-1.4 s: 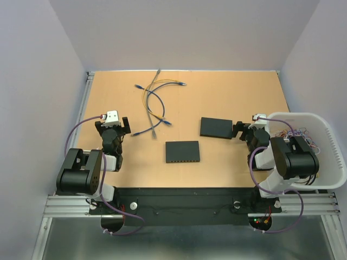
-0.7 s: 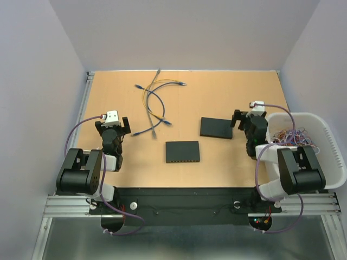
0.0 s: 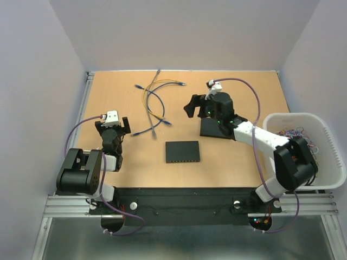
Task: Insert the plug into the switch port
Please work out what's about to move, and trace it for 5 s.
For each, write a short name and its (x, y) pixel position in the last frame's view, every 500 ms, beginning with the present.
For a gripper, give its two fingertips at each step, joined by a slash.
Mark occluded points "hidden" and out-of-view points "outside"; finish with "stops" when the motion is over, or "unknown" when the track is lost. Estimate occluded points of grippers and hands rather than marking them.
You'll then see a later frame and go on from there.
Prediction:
gray network cable: (147, 103) (147, 103) (147, 103) (146, 103) (148, 108) (168, 129) (184, 159) (187, 167) stops
robot's left gripper: (106, 121)/(123, 119) (106, 121)/(123, 119) (106, 121)/(123, 119) (106, 121)/(123, 119) (106, 121)/(123, 119) (106, 121)/(123, 119) (103, 118)/(120, 114) (101, 105)/(116, 97) (113, 104)/(123, 100) (107, 119)/(120, 116) (108, 121)/(120, 118)
robot's right gripper: (184, 108)/(198, 105) (156, 113)/(166, 110) (146, 125)/(155, 120) (148, 122)/(154, 119) (150, 122)/(150, 122) (175, 130)/(175, 130) (194, 186)/(201, 182) (175, 146)/(194, 142) (179, 120)/(187, 120) (174, 120)/(180, 120) (176, 122)/(180, 122)

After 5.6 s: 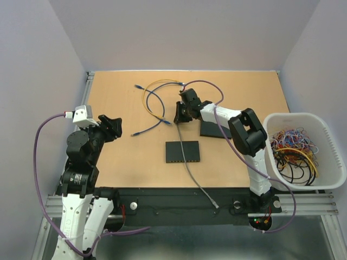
gray network cable: (187, 167) (193, 173) (208, 190) (210, 205) (201, 196) (192, 188) (193, 183) (191, 191) (189, 191) (187, 190) (185, 190)
black network switch: (183, 152) (183, 152) (183, 152) (181, 151) (172, 149) (162, 146) stops
robot's left gripper: (108, 121)/(120, 118) (110, 121)/(121, 118) (139, 127)/(148, 125) (156, 147)/(164, 146) (158, 152)/(166, 150) (146, 149)/(154, 146) (146, 138)/(152, 136) (170, 152)/(176, 153) (179, 155)/(185, 156) (183, 153)/(183, 153) (182, 151)/(182, 151)
robot's right gripper: (174, 122)/(176, 122) (179, 125)/(181, 125) (204, 134)/(206, 134) (208, 154)/(210, 154) (190, 146)/(192, 147) (178, 138)/(180, 138) (183, 131)/(185, 131) (180, 136)/(182, 135) (177, 137)/(179, 137) (181, 136)/(183, 137) (181, 137)/(187, 138)

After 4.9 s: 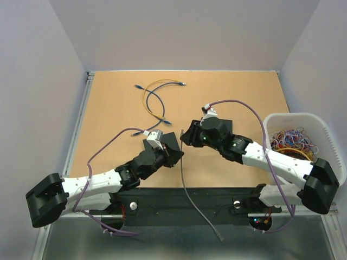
gray network cable: (185, 190) (185, 190) (185, 190) (188, 195) (192, 202) (196, 209) (192, 201) (194, 201) (203, 212) stops
black network switch: (162, 146) (162, 146) (162, 146) (162, 146) (162, 146) (162, 146) (161, 142) (162, 148) (162, 148) (166, 150) (169, 151)
robot's left gripper: (182, 151)/(182, 151) (182, 151)/(182, 151) (182, 151)/(182, 151) (179, 151)/(184, 152) (149, 137)/(158, 134) (143, 133)/(151, 130) (147, 135)/(154, 132) (147, 144)/(153, 141) (149, 138)/(154, 136) (154, 143)/(159, 141) (158, 148)/(163, 146)
robot's right gripper: (181, 137)/(187, 138) (181, 136)/(185, 137) (179, 137)/(182, 137) (180, 137)/(182, 138) (187, 150)/(189, 150) (183, 160)/(184, 160) (175, 150)/(176, 150) (179, 150)/(181, 150) (183, 161)/(184, 161) (180, 164)/(181, 164) (179, 165)/(180, 165)

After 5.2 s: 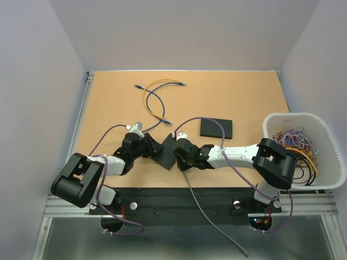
gray network cable: (203, 212) (202, 211) (206, 212) (209, 213) (211, 213) (212, 212) (211, 210) (209, 208) (207, 207) stops
black network switch: (169, 152) (169, 152) (170, 152) (171, 152) (173, 153) (171, 153) (166, 153) (162, 154) (159, 155) stops
robot's left gripper: (158, 148)/(163, 146) (157, 147)/(162, 145) (160, 147)/(165, 146) (161, 146)/(167, 145) (162, 148)/(168, 147) (163, 149)/(169, 148) (155, 151)/(168, 150) (148, 151)/(161, 150) (143, 147)/(156, 144) (129, 125)/(144, 122) (108, 128)/(126, 122)
robot's right gripper: (178, 166)/(180, 165) (175, 168)/(177, 167) (178, 166)/(180, 165) (179, 165)/(181, 163) (181, 165)/(182, 163) (180, 166)/(181, 165) (175, 164)/(176, 162) (165, 164)/(169, 158) (156, 156)/(163, 149) (152, 132)/(163, 124) (144, 140)/(152, 127)

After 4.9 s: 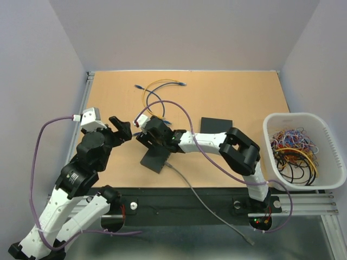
blue network cable: (163, 109) (163, 109) (164, 110) (164, 114) (169, 114) (194, 82) (196, 124) (197, 153) (192, 163) (186, 166) (184, 168)
blue network cable: (149, 96) (149, 96) (149, 96) (149, 97) (153, 96) (165, 88) stops
yellow network cable: (144, 93) (144, 93) (144, 93) (146, 93) (150, 92) (155, 87) stops
robot's left gripper: (112, 128)/(129, 122) (108, 129)/(126, 123) (108, 129)/(126, 123) (108, 129)/(126, 123) (109, 129)/(127, 123) (109, 129)/(127, 123) (118, 127)/(136, 124) (146, 128)/(158, 133) (156, 137)/(161, 145) (159, 137)/(163, 144) (162, 139)/(166, 144)
robot's right gripper: (147, 140)/(156, 128) (138, 140)/(145, 127) (139, 135)/(145, 124) (138, 135)/(138, 135) (147, 112)/(147, 112) (175, 39)/(175, 39) (186, 91)/(186, 91) (182, 146)/(182, 146) (180, 153)/(180, 153) (177, 153)/(177, 153) (173, 156)/(173, 156)

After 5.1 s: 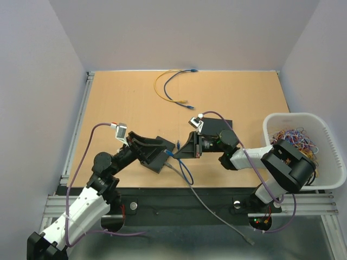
blue network cable: (184, 168) (184, 168) (184, 168) (181, 165) (173, 158) (174, 164) stops
robot's left gripper: (162, 140)/(166, 145) (164, 143)/(167, 147) (166, 146)/(167, 147) (164, 141)/(165, 142) (148, 142)/(149, 141) (148, 147)/(149, 146) (153, 148)/(153, 148) stops
robot's right gripper: (173, 156)/(173, 156) (172, 156)/(172, 156) (171, 155)/(171, 155) (173, 156)/(169, 152) (155, 147)/(168, 135) (154, 160)/(164, 148) (151, 154)/(156, 148) stops

